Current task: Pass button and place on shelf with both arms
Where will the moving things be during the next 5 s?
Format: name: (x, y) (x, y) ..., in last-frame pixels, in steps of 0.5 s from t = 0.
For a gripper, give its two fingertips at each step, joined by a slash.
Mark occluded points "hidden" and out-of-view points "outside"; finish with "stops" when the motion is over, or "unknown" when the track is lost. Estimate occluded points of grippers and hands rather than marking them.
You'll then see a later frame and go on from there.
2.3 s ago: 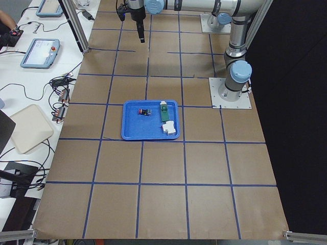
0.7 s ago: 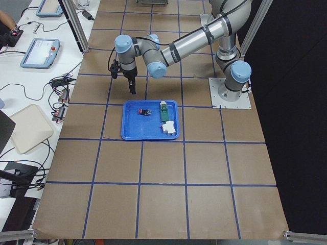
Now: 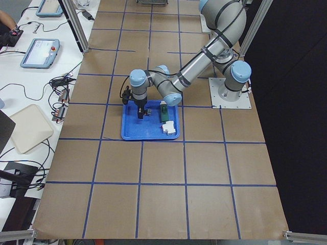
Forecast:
red and black push button: (145, 112) (142, 110) (140, 109) (136, 84) (132, 49) hidden hidden hidden hidden hidden hidden
robot's left gripper: (142, 117)/(143, 106) (147, 117)/(148, 106) (146, 114)/(147, 109) (133, 97)/(137, 92) (127, 54)/(133, 51) (132, 21)/(138, 20) (139, 3)/(145, 4) outside outside outside outside

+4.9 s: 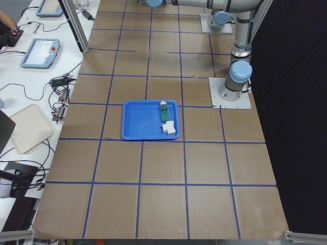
robot's left gripper: outside outside outside outside outside (140, 4)/(153, 4) (137, 28)/(149, 23) (141, 44)/(147, 35) (147, 44)/(147, 34) (150, 40)/(150, 30) (152, 36)/(152, 27)

